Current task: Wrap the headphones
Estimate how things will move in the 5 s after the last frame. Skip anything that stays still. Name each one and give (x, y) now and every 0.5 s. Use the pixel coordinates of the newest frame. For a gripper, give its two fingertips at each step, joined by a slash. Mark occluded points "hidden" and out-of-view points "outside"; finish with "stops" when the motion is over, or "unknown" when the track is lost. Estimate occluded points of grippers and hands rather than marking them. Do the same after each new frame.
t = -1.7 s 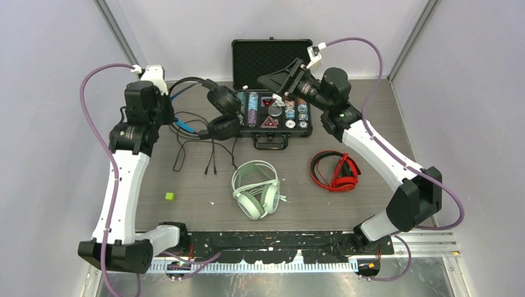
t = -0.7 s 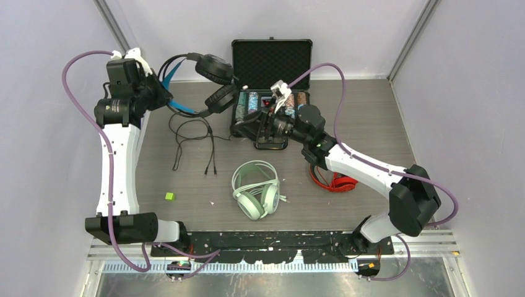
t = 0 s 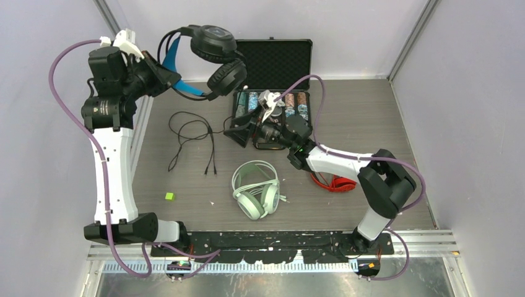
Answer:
black and blue wired headphones: (207, 64) (208, 59) (208, 55) (213, 65) (229, 100) (248, 141) (246, 157) (236, 156) (233, 158) (232, 157) (225, 148)
robot's left gripper: (177, 76)/(178, 75) (183, 72)/(184, 71) (186, 70)/(187, 69) (193, 65)/(193, 65) (220, 92)/(221, 92) (233, 131)/(233, 131) (217, 139)/(218, 140) (201, 135)/(202, 136) (210, 136)/(211, 137) (203, 132)/(204, 133) (192, 127)/(193, 128)
robot's right gripper: (224, 132)/(231, 121) (220, 130)/(226, 118) (218, 124)/(223, 115) (226, 116)/(226, 116) (236, 109)/(236, 109) (239, 100)/(239, 100) (254, 99)/(254, 99) (262, 100)/(262, 100) (258, 102)/(258, 102) (256, 105)/(256, 105) (239, 114)/(239, 114)

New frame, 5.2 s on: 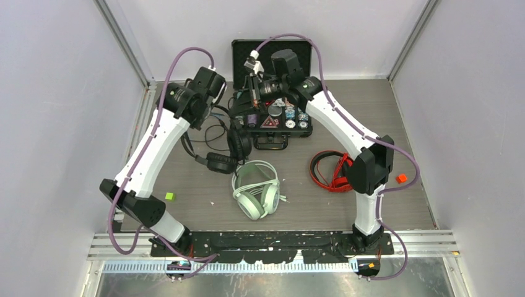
black and blue wired headphones: (220, 143) (209, 124) (209, 107) (210, 91) (210, 76) (210, 68) (210, 60) (212, 54) (223, 69) (238, 86) (250, 108)
robot's left gripper: (185, 120)/(186, 121) (168, 109)/(169, 110) (162, 98)/(163, 98) (168, 97)/(170, 97) (176, 88)/(177, 87) (177, 81)/(178, 80) (177, 74)/(178, 73) (176, 72)/(177, 71) (167, 70)/(168, 70) (202, 90)/(204, 90) (221, 98)/(222, 98)
robot's right gripper: (228, 116)/(229, 116) (212, 118)/(212, 118) (202, 113)/(202, 114) (192, 119)/(193, 119) (201, 128)/(203, 127) (202, 143)/(208, 134) (192, 139)/(200, 127) (195, 120)/(195, 120) (215, 121)/(215, 121) (231, 102)/(232, 101) (252, 97)/(252, 96)

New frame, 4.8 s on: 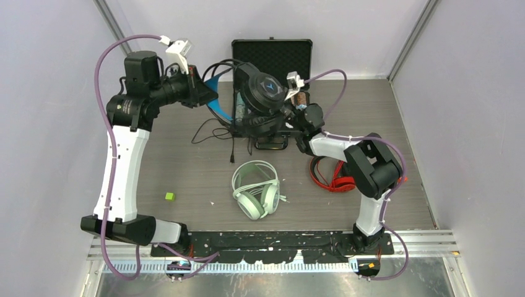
black and blue wired headphones: (250, 100) (249, 122) (246, 131) (243, 133) (240, 133) (216, 143) (216, 134) (235, 92) (242, 69) (247, 50) (234, 41)
robot's left gripper: (217, 95)/(218, 95) (222, 100)/(223, 101) (221, 102)/(222, 104) (221, 98)/(221, 100) (220, 94)/(220, 96) (202, 103)/(203, 105) (198, 109)/(199, 110) (195, 73)/(197, 73) (209, 62)/(211, 62) (212, 53)/(213, 52) (213, 52)/(214, 52)
robot's right gripper: (246, 98)/(247, 97) (260, 100)/(260, 100) (263, 114)/(263, 114) (265, 122)/(265, 122) (261, 115)/(261, 115) (263, 106)/(263, 106) (262, 105)/(264, 107) (274, 114)/(281, 108) (236, 137)/(243, 126) (229, 144)/(236, 131) (229, 147)/(233, 130)

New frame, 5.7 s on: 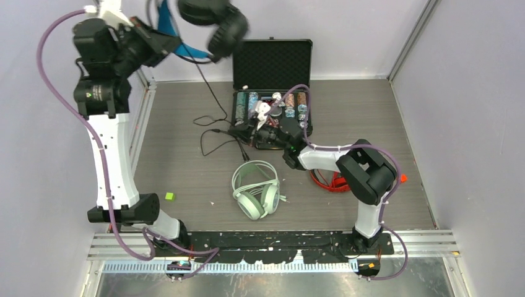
black and blue wired headphones: (201, 23) (193, 34) (193, 52) (212, 90) (235, 119) (238, 129) (239, 140) (233, 146) (225, 144) (220, 138) (218, 141)
robot's left gripper: (180, 39)/(181, 39) (161, 26)/(161, 25) (183, 53)/(184, 52) (202, 79)/(203, 79) (216, 99)/(217, 100) (218, 101)/(219, 102) (219, 114)/(220, 115) (211, 120)/(212, 121) (196, 117)/(197, 118) (191, 116)/(192, 117) (191, 123)/(192, 124)
robot's right gripper: (230, 128)/(230, 128) (303, 101)/(304, 101) (331, 90)/(331, 90) (366, 88)/(366, 88) (369, 77)/(369, 77) (367, 75)/(367, 75) (364, 60)/(364, 60) (351, 54)/(351, 54) (338, 41)/(338, 41) (343, 45)/(343, 45) (330, 45)/(331, 45)

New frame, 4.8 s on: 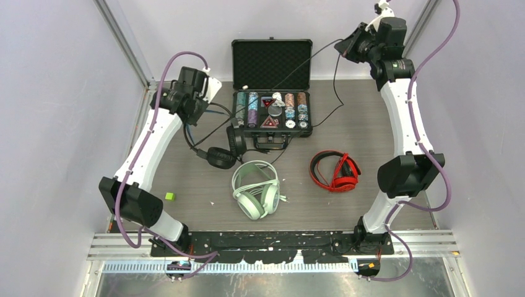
black and blue wired headphones: (217, 138) (221, 144) (225, 151) (222, 146) (218, 136) (226, 147) (228, 148) (225, 142) (216, 119) (209, 101) (206, 70)
robot's left gripper: (188, 117)/(189, 118) (195, 125)/(196, 126) (200, 130)/(201, 131) (194, 127)/(195, 128) (187, 120)/(188, 121) (201, 132)/(202, 132) (208, 135)/(209, 136) (198, 127)/(199, 128) (183, 116)/(184, 116) (172, 105)/(174, 105) (178, 85)/(179, 84)
robot's right gripper: (336, 47)/(337, 47) (331, 39)/(331, 39) (330, 39)/(330, 39) (327, 40)/(327, 40) (306, 38)/(306, 38) (305, 21)/(305, 21) (304, 21)/(305, 21) (295, 24)/(295, 24) (262, 45)/(262, 45) (236, 101)/(236, 101) (238, 159)/(238, 159)

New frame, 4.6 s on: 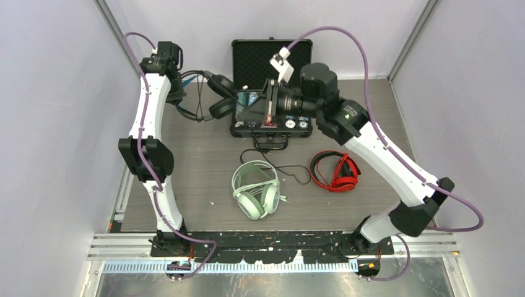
black and blue wired headphones: (208, 96) (206, 59) (206, 39) (209, 45) (214, 47) (232, 83) (249, 133) (251, 142) (251, 138) (245, 135) (240, 131)
robot's left gripper: (174, 103)/(176, 103) (176, 78)/(177, 77) (185, 62)/(186, 61) (186, 70)/(187, 69) (187, 74)/(188, 73) (203, 82)/(204, 82) (228, 107)/(229, 109) (232, 104)/(232, 106) (230, 98)/(231, 100) (217, 102)/(218, 103) (208, 100)/(209, 101)
robot's right gripper: (238, 118)/(238, 118) (238, 163)/(238, 163) (239, 139)/(239, 139) (260, 106)/(260, 106) (273, 99)/(273, 99) (273, 97)/(273, 97) (281, 118)/(281, 118) (277, 123)/(277, 123) (273, 119)/(273, 119) (262, 116)/(262, 117) (253, 108)/(253, 109)

